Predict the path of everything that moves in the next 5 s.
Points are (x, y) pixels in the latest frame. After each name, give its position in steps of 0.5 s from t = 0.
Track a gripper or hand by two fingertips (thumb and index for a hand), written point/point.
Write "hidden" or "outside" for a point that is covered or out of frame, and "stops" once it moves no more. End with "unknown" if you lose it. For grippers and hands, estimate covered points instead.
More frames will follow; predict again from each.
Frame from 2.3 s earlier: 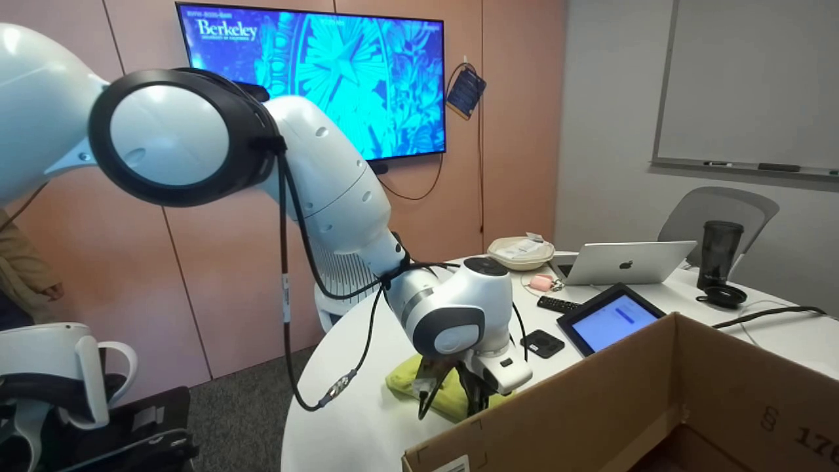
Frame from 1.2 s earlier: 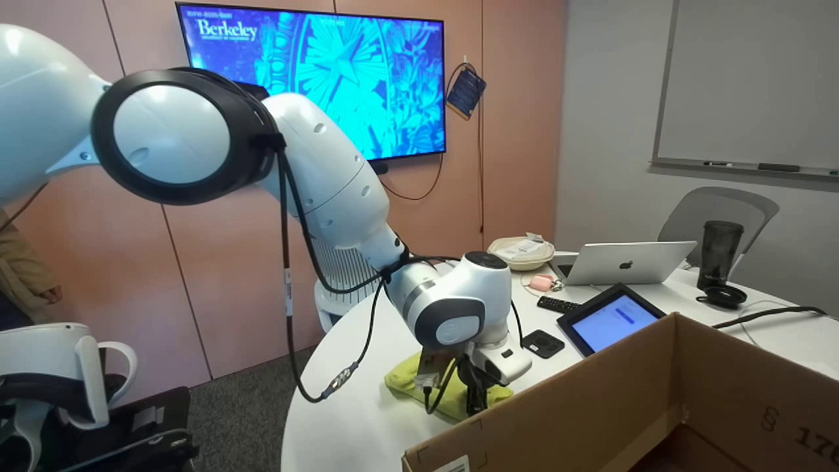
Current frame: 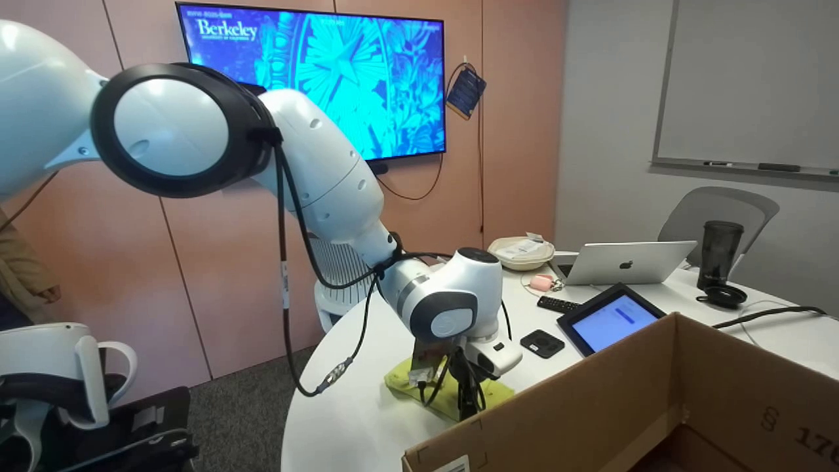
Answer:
green cloth: (448, 389) (448, 390) (447, 395) (447, 390) (447, 386) (446, 380) (425, 361) (428, 351) (412, 344) (397, 344) (396, 344)
gripper: (466, 439)/(464, 403) (463, 442)/(461, 409) (464, 435)/(464, 424) (464, 430)/(464, 427) (463, 407)/(462, 403) (449, 379)/(448, 376) (424, 356)/(423, 354) (425, 342)/(424, 340) (403, 336)/(401, 334) (383, 345)/(376, 341) (390, 344)/(368, 331)

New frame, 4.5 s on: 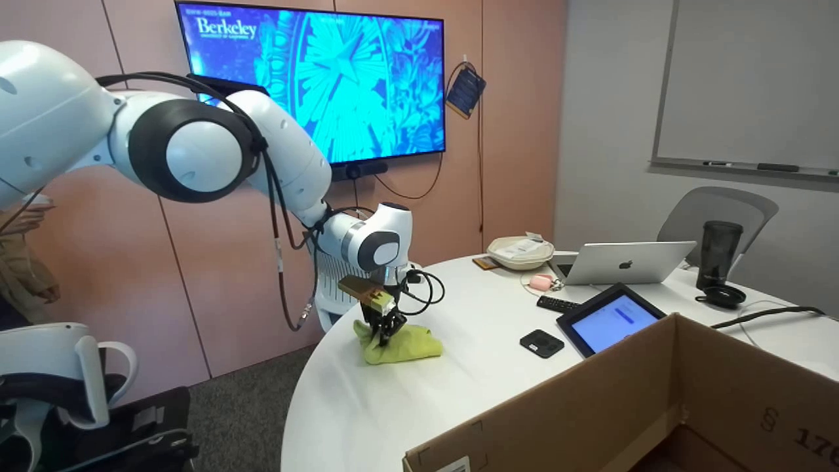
human hand: (58, 290)/(56, 298) outside outside (67, 284)/(65, 292) (79, 278)/(76, 286) (88, 274)/(84, 282) (85, 274)/(81, 282) (83, 274)/(79, 282) (83, 275)/(79, 283) (79, 279)/(75, 287) (74, 284)/(72, 292)
gripper: (383, 344)/(378, 341) (389, 345)/(368, 333) (392, 322)/(365, 308) (398, 315)/(373, 301) (390, 320)/(375, 305) (384, 328)/(375, 313) (393, 336)/(386, 320) (392, 355)/(385, 337) (389, 360)/(384, 347) (387, 355)/(386, 353) (402, 351)/(400, 349)

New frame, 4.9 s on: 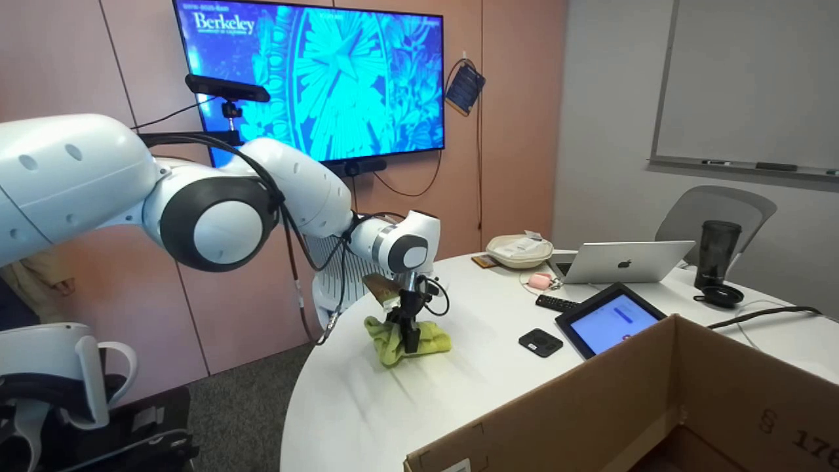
green cloth: (406, 340) (431, 309) (452, 275) (475, 246) (522, 265) (598, 336) (657, 405) hidden hidden hidden hidden
gripper: (399, 352)/(398, 350) (426, 331)/(424, 329) (448, 292)/(446, 290) (467, 263)/(464, 262) (496, 272)/(493, 269) (546, 346)/(545, 342) (618, 432)/(617, 427) outside outside outside/(671, 409) (554, 309)/(536, 274)

